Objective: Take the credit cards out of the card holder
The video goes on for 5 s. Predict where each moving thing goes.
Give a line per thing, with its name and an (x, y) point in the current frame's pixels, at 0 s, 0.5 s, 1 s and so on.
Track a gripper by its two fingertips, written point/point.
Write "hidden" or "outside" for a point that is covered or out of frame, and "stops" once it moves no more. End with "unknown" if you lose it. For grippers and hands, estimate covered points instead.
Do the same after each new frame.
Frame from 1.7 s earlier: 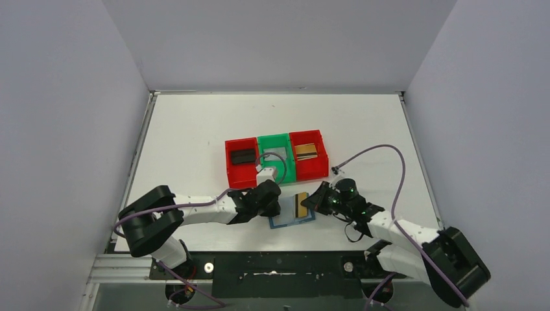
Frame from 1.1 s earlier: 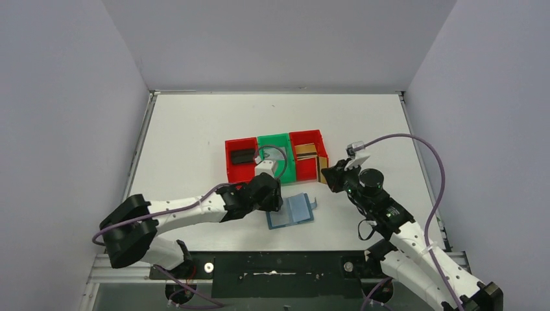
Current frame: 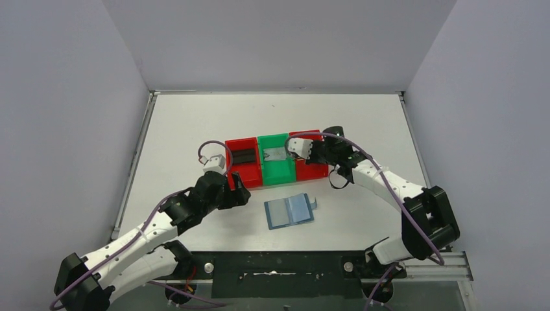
left gripper: (235, 174)/(250, 195) (233, 173)/(249, 195) (232, 173)/(248, 195) (232, 173)/(248, 195) (232, 173)/(249, 195) (228, 171)/(246, 192) (224, 172)/(244, 192) (225, 173)/(244, 194) (227, 174)/(246, 195) (231, 175)/(249, 196) (252, 176)/(269, 199)
right gripper: (306, 155)/(307, 159) (307, 152)/(308, 156) (307, 150)/(308, 155) (306, 149)/(306, 155) (304, 139)/(306, 151) (305, 137)/(311, 155) (288, 172)/(284, 198) (272, 188)/(272, 213) (271, 192)/(272, 215) (279, 190)/(276, 212) (295, 185)/(280, 206)

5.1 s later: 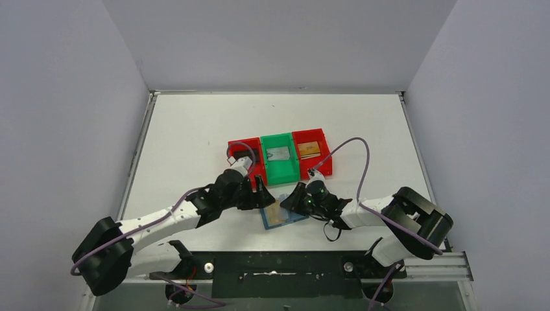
blue card holder: (284, 211) (285, 211) (288, 211) (295, 210) (312, 210) (312, 211) (307, 208) (297, 208) (281, 212) stops
left gripper: (259, 176)/(275, 200) (273, 180)/(285, 205) (275, 177)/(290, 203) (279, 174)/(295, 200) (291, 174)/(306, 200) (286, 174)/(301, 199) (251, 174)/(269, 193) (235, 174)/(254, 191) (232, 175)/(253, 193) (248, 175)/(269, 194) (259, 177)/(280, 196)
right gripper: (298, 184)/(281, 204) (305, 184)/(287, 204) (308, 183)/(290, 202) (312, 181)/(294, 201) (325, 182)/(306, 203) (320, 181)/(304, 203) (296, 182)/(290, 206) (277, 187)/(277, 210) (277, 186)/(272, 210) (289, 185)/(276, 208) (299, 184)/(279, 206)

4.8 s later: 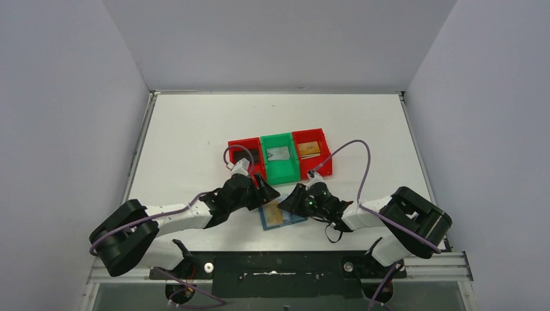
left gripper: (259, 174)/(280, 195) (260, 182)/(278, 199) (264, 192)/(278, 205) (269, 193)/(279, 208) (276, 187)/(287, 205) (276, 177)/(291, 198) (259, 179)/(278, 200) (252, 186)/(271, 208) (258, 189)/(274, 212) (260, 190)/(275, 212) (263, 191)/(276, 213)
right gripper: (298, 185)/(278, 206) (300, 184)/(280, 206) (301, 184)/(280, 205) (301, 184)/(280, 205) (308, 181)/(287, 200) (315, 180)/(294, 199) (304, 180)/(287, 202) (292, 185)/(279, 210) (293, 186)/(278, 210) (297, 187)/(279, 211) (301, 189)/(281, 212)

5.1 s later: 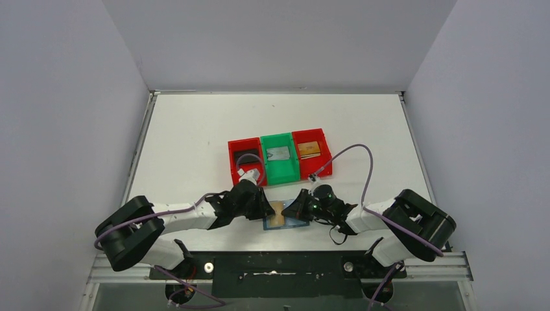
gold card: (277, 214) (279, 214) (280, 213) (282, 213) (282, 213) (282, 213) (286, 212) (290, 210) (298, 201) (308, 192) hidden
left gripper: (263, 191)/(275, 213) (264, 194)/(274, 213) (269, 200)/(273, 211) (277, 191)/(283, 203) (274, 199)/(279, 210) (273, 201)/(277, 211) (270, 204)/(273, 213) (269, 205)/(272, 214) (265, 198)/(270, 212) (251, 176)/(261, 202) (222, 158)/(233, 187)
right gripper: (303, 190)/(282, 213) (305, 190)/(285, 212) (307, 189)/(285, 211) (308, 190)/(286, 212) (307, 189)/(286, 212) (302, 190)/(284, 209) (293, 204)/(288, 209) (294, 204)/(290, 209) (300, 199)/(299, 202) (312, 185)/(313, 189) (323, 166)/(324, 170)

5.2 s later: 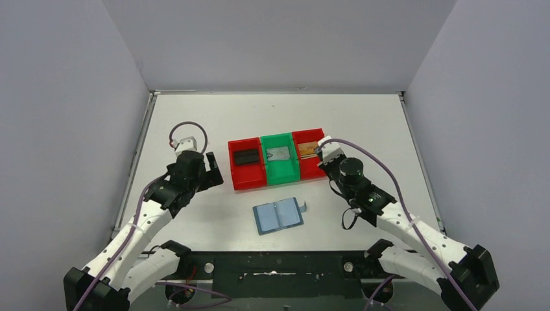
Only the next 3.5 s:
right gripper: (321, 160)/(322, 164) (315, 157)/(317, 162) (311, 155)/(311, 159) (308, 152)/(309, 157) (306, 150)/(307, 155) (305, 149)/(306, 156) (307, 144)/(309, 155) (319, 137)/(327, 152)

